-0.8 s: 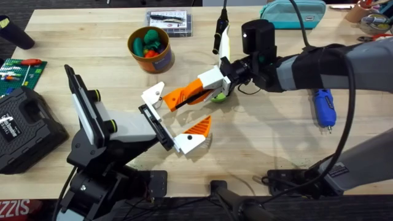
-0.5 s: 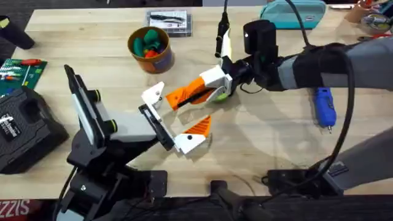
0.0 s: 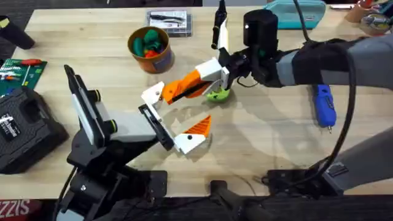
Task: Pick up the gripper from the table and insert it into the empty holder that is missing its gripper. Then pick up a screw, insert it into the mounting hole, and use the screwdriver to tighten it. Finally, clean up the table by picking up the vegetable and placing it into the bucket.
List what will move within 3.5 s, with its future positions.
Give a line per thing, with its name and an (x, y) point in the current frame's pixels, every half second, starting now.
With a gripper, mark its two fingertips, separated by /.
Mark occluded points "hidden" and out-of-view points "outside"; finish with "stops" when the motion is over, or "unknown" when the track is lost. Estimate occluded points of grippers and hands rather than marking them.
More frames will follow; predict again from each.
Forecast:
orange gripper finger piece: (173, 90) (166, 91) (163, 90) stops
right gripper: (171, 99)/(174, 101) (161, 101)/(165, 103) (157, 99)/(160, 102) (159, 101)/(162, 103) (159, 102)/(162, 104) (156, 101)/(159, 104) stops

